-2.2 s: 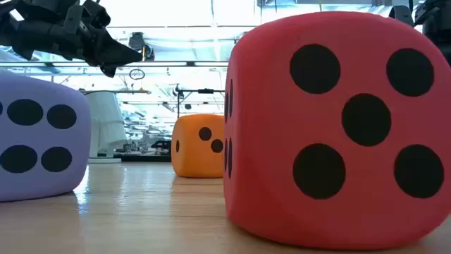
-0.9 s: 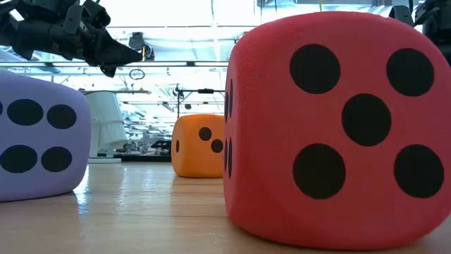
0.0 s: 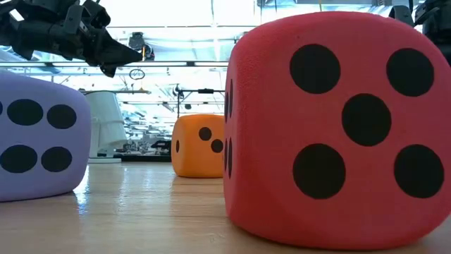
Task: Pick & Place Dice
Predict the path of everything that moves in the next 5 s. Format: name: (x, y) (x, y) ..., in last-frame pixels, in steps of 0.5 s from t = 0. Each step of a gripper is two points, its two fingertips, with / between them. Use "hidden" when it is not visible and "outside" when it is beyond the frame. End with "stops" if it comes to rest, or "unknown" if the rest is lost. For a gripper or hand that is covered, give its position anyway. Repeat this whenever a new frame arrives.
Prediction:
robot's left gripper: (141, 56)/(141, 55) (141, 56)/(141, 55) (141, 56)/(141, 55) (141, 56)/(141, 55) (141, 56)/(141, 55) (142, 52)/(142, 51) (144, 40)/(143, 39) (145, 36)/(145, 35) (146, 30)/(145, 29) (146, 42)/(145, 41) (147, 47)/(147, 47)
robot's right gripper: (335, 77)/(335, 77) (335, 77)/(335, 77) (335, 77)/(335, 77) (335, 77)/(335, 77) (335, 77)/(335, 77) (335, 77)/(335, 77) (335, 76)/(335, 76) (340, 52)/(340, 52) (338, 54)/(338, 54) (338, 47)/(338, 47) (342, 32)/(342, 32)

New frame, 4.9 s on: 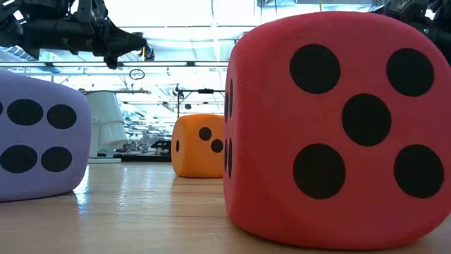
robot's left gripper: (147, 41)/(147, 41) (145, 65)/(145, 64) (132, 55)/(132, 55) (125, 56)/(125, 56) (125, 56)/(125, 55) (126, 52)/(126, 52) (126, 55)/(125, 54) stops
robot's right gripper: (342, 31)/(342, 31) (340, 37)/(340, 37) (338, 42)/(338, 42) (336, 46)/(336, 46) (335, 48)/(335, 48) (328, 54)/(328, 54) (302, 35)/(302, 35) (307, 15)/(307, 16) (383, 16)/(361, 38) outside/(431, 85) outside

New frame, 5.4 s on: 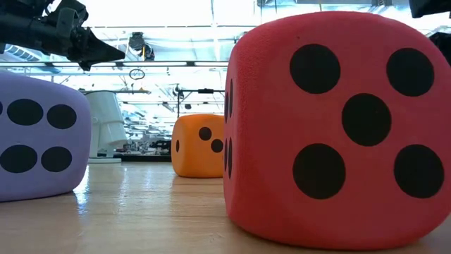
robot's right gripper: outside outside outside outside outside outside outside outside/(448, 163) outside/(407, 146) (328, 35)/(311, 63) (263, 38)/(266, 50)

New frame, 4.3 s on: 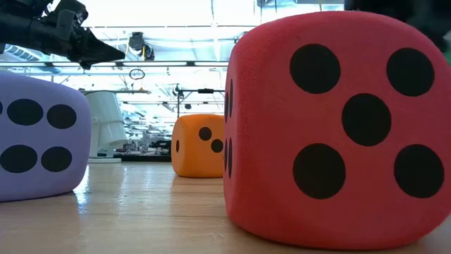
robot's left gripper: (126, 56)/(125, 56) (126, 56)/(126, 55) (126, 56)/(125, 56) (126, 56)/(125, 55) (126, 56)/(125, 55) (126, 56)/(126, 55) (142, 73)/(142, 73) (148, 68)/(148, 68) stops
robot's right gripper: (392, 58)/(356, 89) (280, 22)/(278, 42) (263, 83)/(266, 86) (280, 133)/(273, 128) (276, 135)/(269, 131) (260, 100)/(262, 97) (263, 103)/(263, 103) (270, 106)/(270, 106) (278, 133)/(278, 133) (292, 128)/(292, 128) (320, 115)/(320, 115)

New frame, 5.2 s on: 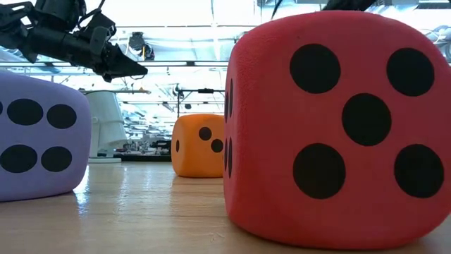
robot's right gripper: (335, 128)/(335, 128) (326, 148)/(326, 148) (315, 144)/(315, 144) (321, 103)/(321, 103) (338, 55)/(315, 68) (370, 68)/(310, 93) (388, 97)/(320, 120) (370, 109)/(309, 125) (350, 74)/(300, 94) (353, 113)/(302, 122) (358, 134)/(303, 138)

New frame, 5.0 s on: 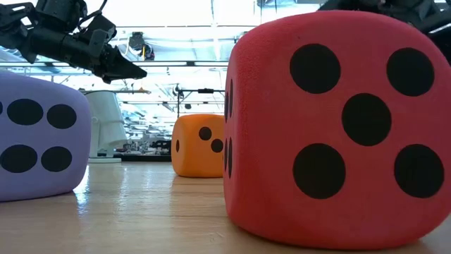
robot's left gripper: (147, 74)/(147, 73) (147, 74)/(147, 73) (148, 71)/(148, 71) (148, 71)/(148, 71) (148, 71)/(148, 71) (148, 71)/(148, 71) (148, 72)/(148, 71) (147, 74)/(147, 74) (145, 78)/(145, 77) (144, 82)/(144, 82) (144, 83)/(144, 82)
robot's right gripper: (358, 134)/(303, 138) (290, 46)/(275, 65) (227, 65)/(235, 73) (211, 112)/(219, 114) (218, 121)/(224, 119) (217, 124)/(223, 122) (214, 115)/(221, 115) (246, 50)/(247, 57) (288, 28)/(288, 29) (284, 91)/(284, 91) (277, 75)/(277, 75)

